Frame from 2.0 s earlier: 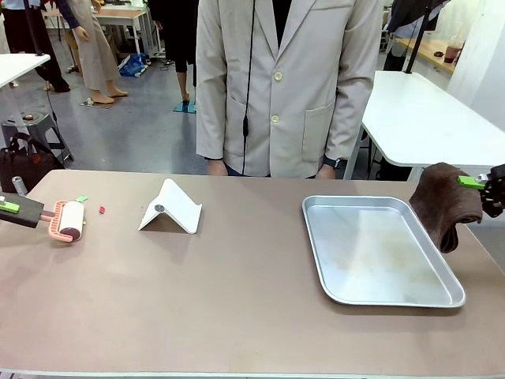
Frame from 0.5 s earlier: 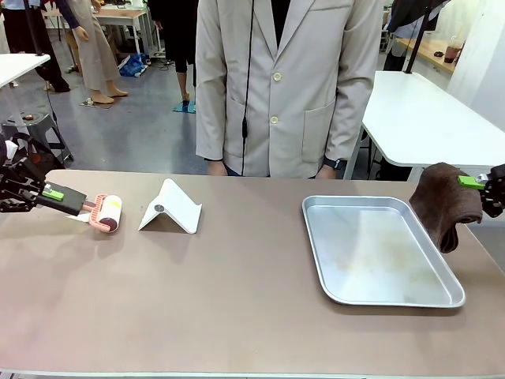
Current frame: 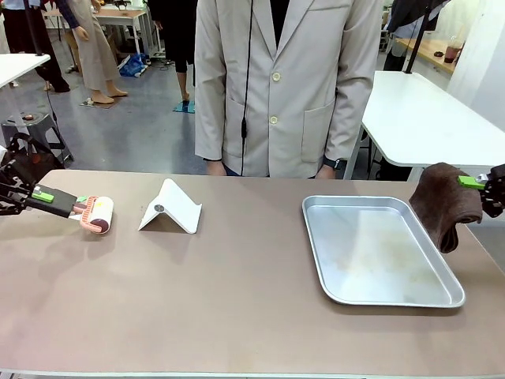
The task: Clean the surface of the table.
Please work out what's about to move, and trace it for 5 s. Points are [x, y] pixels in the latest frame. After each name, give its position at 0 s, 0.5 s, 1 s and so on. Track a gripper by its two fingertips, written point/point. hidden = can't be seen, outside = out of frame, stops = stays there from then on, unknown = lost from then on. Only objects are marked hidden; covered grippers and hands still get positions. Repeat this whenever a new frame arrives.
pink lint roller with black handle: [75, 208] [69, 211] [47, 213] [26, 202] [5, 190] [2, 188] [1, 187] [2, 187] [8, 183] [19, 183] [26, 189]
red paper scrap: [93, 199] hidden [84, 201] hidden hidden hidden hidden [3, 167] [4, 167] hidden hidden
yellow paper scrap: [99, 205] hidden hidden hidden [35, 183] [18, 178] [10, 176] [15, 176] [29, 174] [49, 177] [59, 187]
robot's left gripper: [52, 201]/[48, 208] [43, 206]/[40, 212] [18, 208]/[15, 215] outside outside outside outside outside outside outside outside

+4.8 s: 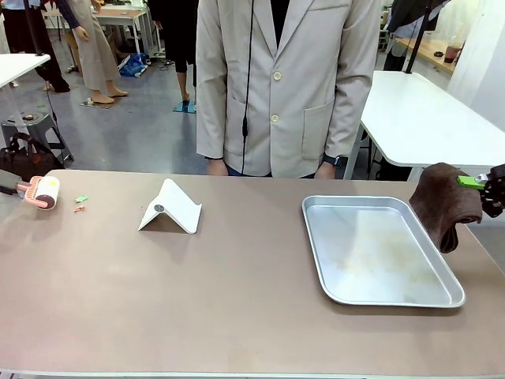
pink lint roller with black handle: [22, 188] [33, 192] [42, 193] [57, 192] [70, 190] [69, 190] [55, 192] [36, 189] [18, 173] [6, 160] [3, 180]
green paper scrap: [81, 199] [81, 199] [81, 199] hidden hidden [88, 193] hidden [72, 191] [54, 172] [42, 159] [35, 178]
red paper scrap: hidden hidden hidden [87, 182] hidden hidden [88, 185] [61, 177] [40, 160] [25, 144] [20, 159]
yellow paper scrap: [54, 183] [68, 192] hidden hidden hidden hidden hidden hidden hidden hidden hidden
orange paper scrap: [79, 209] [79, 209] [79, 209] hidden hidden hidden hidden hidden [54, 181] [38, 169] [28, 189]
robot's left gripper: outside [7, 184]/[4, 190] [18, 186]/[15, 192] [35, 187]/[32, 193] [51, 185]/[48, 191] [49, 186]/[46, 192] [29, 187]/[26, 193] [11, 186]/[8, 192] outside outside outside

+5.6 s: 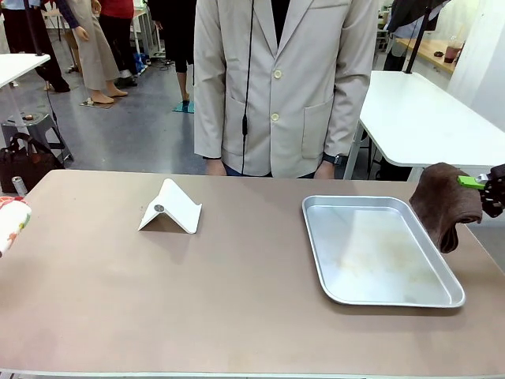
pink lint roller with black handle: [1, 224] [2, 224] [2, 224] [3, 213] [21, 189] [70, 157] [122, 153] [160, 168] [161, 167] [171, 173] [176, 183]
brown folded towel: [445, 205] [445, 205] [445, 205] [442, 202] [412, 190] [344, 185] [299, 206] [280, 221] [276, 216] [259, 207] [246, 219]
green paper scrap: [22, 225] [24, 226] [24, 226] [37, 217] [65, 199] [94, 178] hidden hidden hidden hidden hidden
red paper scrap: [17, 199] [21, 199] [21, 199] [34, 190] [62, 170] [113, 143] [157, 144] [186, 163] [187, 163] [195, 168] [197, 177]
orange paper scrap: [12, 236] [14, 237] [14, 237] [27, 229] [54, 210] [85, 188] hidden hidden hidden hidden hidden
robot's left gripper: outside outside outside outside outside [27, 134]/[25, 142] [104, 140]/[99, 146] [139, 151]/[132, 157] [138, 151]/[132, 156] [159, 157]/[153, 161] [164, 173]/[157, 177]
robot's right gripper: [457, 186]/[459, 183] [457, 186]/[459, 183] [457, 186]/[459, 183] [457, 186]/[459, 183] [427, 171]/[429, 168] [344, 160]/[344, 157] [294, 193]/[294, 190] [280, 203]/[279, 201] [279, 204]/[278, 201] [255, 187]/[254, 184] [244, 201]/[243, 199]

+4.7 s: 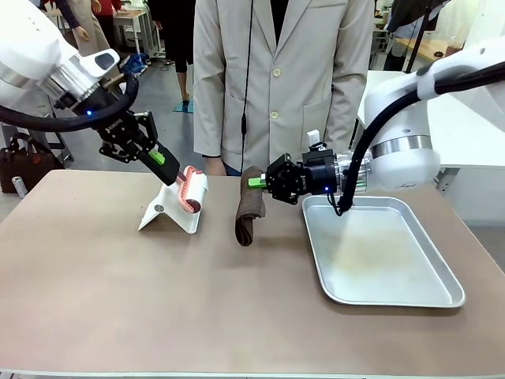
pink lint roller with black handle: [177, 178] [176, 187] [174, 187] [176, 192] [178, 196] stops
brown folded towel: [250, 205] [243, 228] [247, 236] [249, 238] [250, 239] [253, 241] [255, 242] [257, 242] stops
red paper scrap: [199, 172] [196, 181] [193, 181] [197, 187] [200, 193] [202, 196] [202, 196] [203, 197] [206, 195] stops
robot's left gripper: [163, 164]/[157, 169] [163, 173]/[156, 177] [163, 175]/[156, 178] [164, 181]/[157, 184] [166, 185]/[160, 188] [168, 187]/[161, 190] [166, 187]/[160, 191] stops
robot's right gripper: [250, 188]/[249, 186] [242, 211]/[241, 209] [249, 219]/[248, 217] [257, 221]/[256, 219] [258, 225]/[256, 224] [260, 227]/[259, 225] [269, 230]/[268, 228] [270, 231]/[269, 229] [273, 232]/[271, 230] stops

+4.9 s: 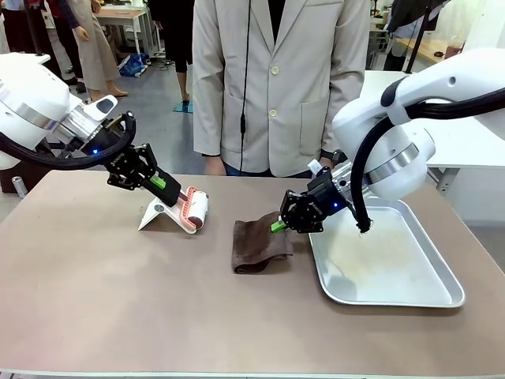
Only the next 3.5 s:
robot's left gripper: [164, 188]/[159, 192] [163, 187]/[157, 191] [169, 179]/[146, 195] [167, 180]/[146, 194] [160, 160]/[135, 180] [114, 132]/[96, 161] [33, 153]/[31, 189] [34, 158]/[32, 193]
robot's right gripper: [274, 232]/[273, 231] [275, 233]/[273, 231] [284, 239]/[268, 223] [290, 241]/[268, 219] [297, 235]/[272, 215] [320, 211]/[297, 186] [368, 220]/[362, 185] [374, 213]/[376, 174]

